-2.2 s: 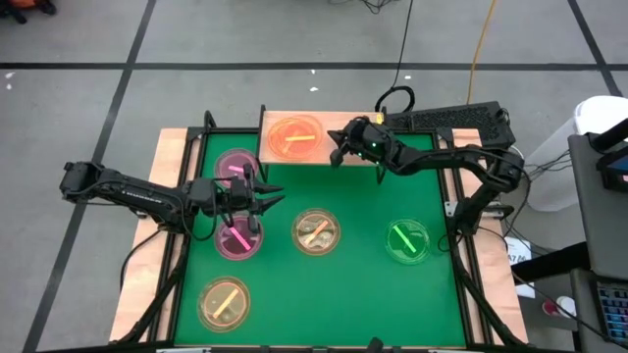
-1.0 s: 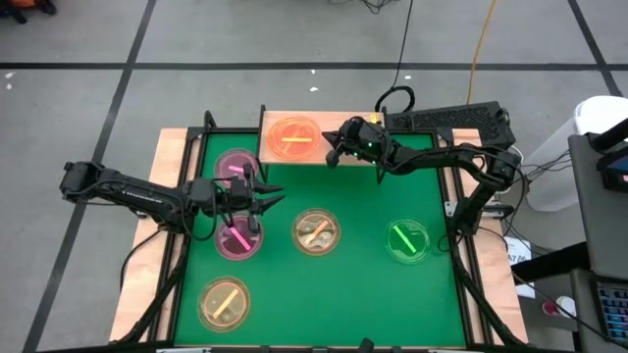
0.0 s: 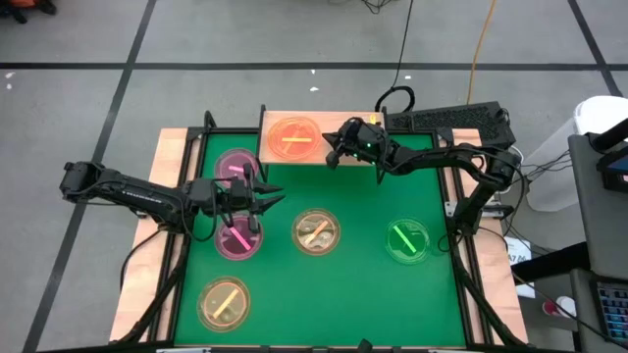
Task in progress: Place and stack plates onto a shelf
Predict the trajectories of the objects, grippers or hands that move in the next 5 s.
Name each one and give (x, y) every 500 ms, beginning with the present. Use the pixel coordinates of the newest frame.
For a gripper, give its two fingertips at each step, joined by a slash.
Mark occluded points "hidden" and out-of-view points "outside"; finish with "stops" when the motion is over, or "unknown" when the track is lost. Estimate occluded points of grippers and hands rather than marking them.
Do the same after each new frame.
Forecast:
robot's left gripper: (284, 189)/(284, 196) (284, 189)/(284, 196) (284, 195)/(284, 203) (283, 198)/(284, 206) (281, 204)/(282, 212) (250, 237)/(249, 245) (233, 276)/(232, 283) (238, 280)/(237, 288) (233, 277)/(231, 284) (231, 278)/(230, 284) (237, 281)/(237, 281)
robot's right gripper: (322, 132)/(322, 132) (318, 137)/(318, 137) (333, 145)/(333, 145) (384, 170)/(384, 170) (400, 175)/(400, 175) (400, 178)/(400, 178) (398, 179)/(398, 179) stops

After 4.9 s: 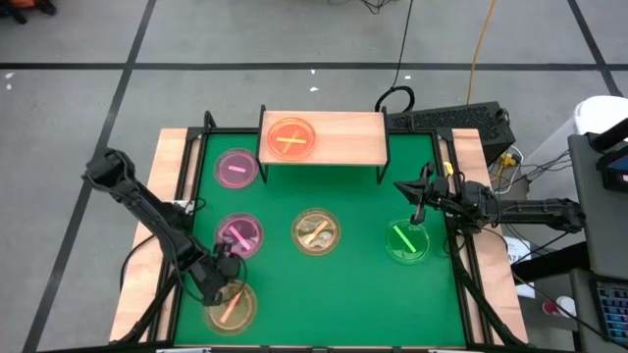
orange translucent plate: (230, 307) (262, 283) (281, 220) (287, 187) (290, 161) (293, 135) (291, 130) (289, 133) (291, 138) stops
robot's left gripper: (234, 283)/(234, 283) (256, 259)/(256, 259) (267, 198)/(267, 198) (261, 144)/(261, 144) (271, 122)/(271, 122) (272, 121)/(273, 121) (266, 122)/(267, 122) (265, 122)/(269, 123) (265, 124)/(270, 129) (239, 141)/(242, 147) (240, 167)/(240, 174)

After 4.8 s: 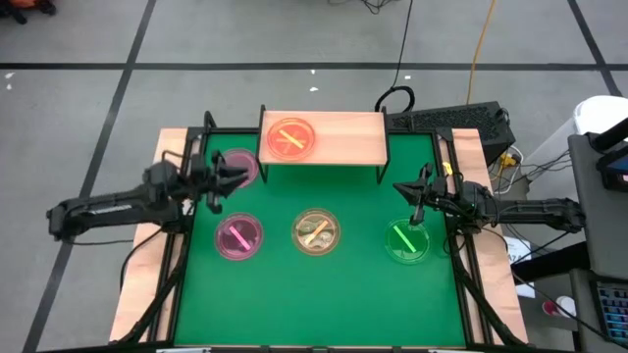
orange translucent plate: (316, 231) (316, 231) (316, 231) (316, 231) (316, 231) (316, 231) (316, 231) (316, 231) (315, 229) (319, 214) (329, 182)
robot's right gripper: (395, 182)/(395, 182) (399, 180)/(399, 180) (398, 189)/(398, 189) (379, 198)/(379, 198) (354, 217)/(354, 217) (330, 247)/(329, 245) (317, 260)/(317, 252) (319, 256)/(319, 248) (315, 252)/(315, 252) (320, 248)/(320, 248) (327, 201)/(327, 201)

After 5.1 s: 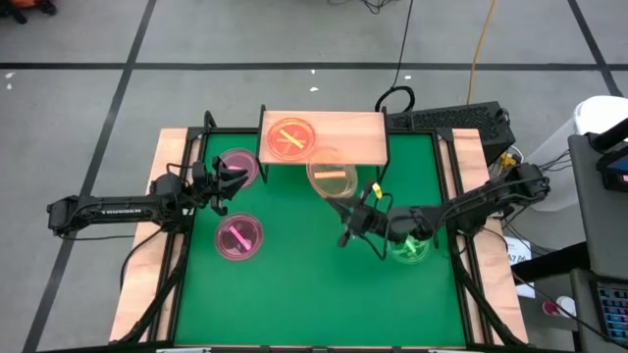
orange translucent plate: (332, 175) (354, 121) (352, 129) (351, 135) stops
pink translucent plate: (237, 169) (237, 169) (237, 169) (237, 169) (237, 169) (237, 169) (237, 169) (237, 167) (231, 167) (241, 175) (271, 194)
robot's left gripper: (248, 172)/(248, 178) (248, 172)/(248, 178) (248, 172)/(248, 178) (248, 172)/(248, 178) (251, 176)/(251, 182) (244, 176)/(248, 182) (242, 185)/(246, 191) (240, 182)/(244, 187) (240, 184)/(240, 184) (248, 190)/(248, 190) (268, 214)/(268, 214)
robot's right gripper: (328, 193)/(328, 193) (340, 135)/(340, 135) (336, 142)/(337, 142) (338, 147)/(341, 142) (340, 162)/(342, 154) (373, 192)/(373, 182) (382, 200)/(381, 190) (377, 204)/(377, 195) (376, 205)/(376, 195) (376, 206)/(376, 196) (393, 203)/(392, 195)

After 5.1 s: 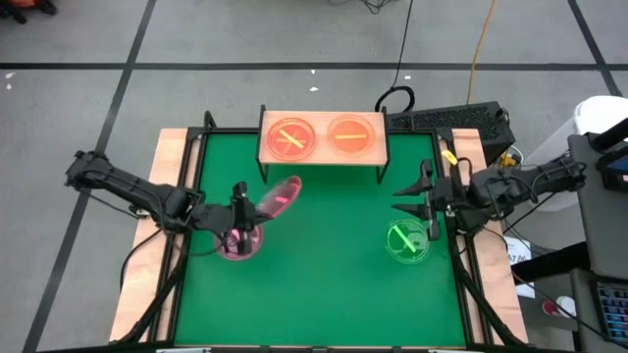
pink translucent plate: (278, 198) (301, 180) (324, 155) (336, 147) (347, 140) stops
robot's left gripper: (273, 218)/(273, 218) (293, 207)/(293, 207) (318, 176)/(318, 177) (328, 169)/(328, 169) (336, 163)/(336, 163) (343, 160)/(343, 161) (343, 160)/(343, 161) (342, 160)/(342, 161) (342, 155)/(342, 157) (342, 154)/(342, 159) (340, 146)/(340, 152)
robot's right gripper: (395, 203)/(394, 194) (400, 200)/(399, 191) (421, 192)/(419, 183) (431, 194)/(429, 186) (408, 208)/(408, 199) (405, 206)/(407, 198) (400, 210)/(401, 202) stops

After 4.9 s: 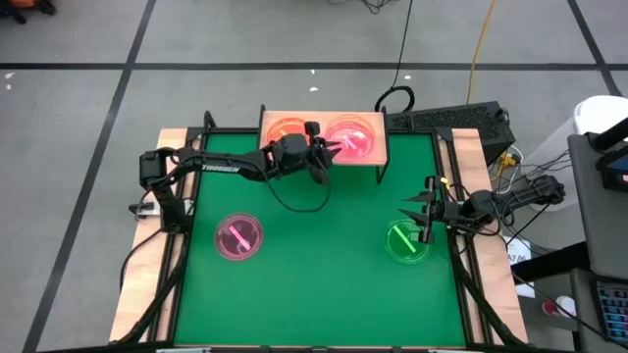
robot's left gripper: (340, 143)/(341, 149) (342, 160)/(342, 166) (338, 162)/(338, 165) (339, 156)/(340, 156) (339, 157)/(339, 157) (343, 158)/(344, 158) (306, 150)/(306, 150) (272, 188)/(272, 188) (249, 192)/(249, 193) (256, 184)/(256, 184) (259, 186)/(259, 186)
robot's right gripper: (400, 210)/(401, 202) (400, 210)/(401, 202) (400, 211)/(401, 202) (400, 210)/(401, 202) (400, 211)/(401, 202) (400, 210)/(401, 202) (400, 211)/(401, 203) (406, 206)/(407, 198) (430, 188)/(428, 181) (378, 215)/(378, 207) (379, 241)/(380, 236)

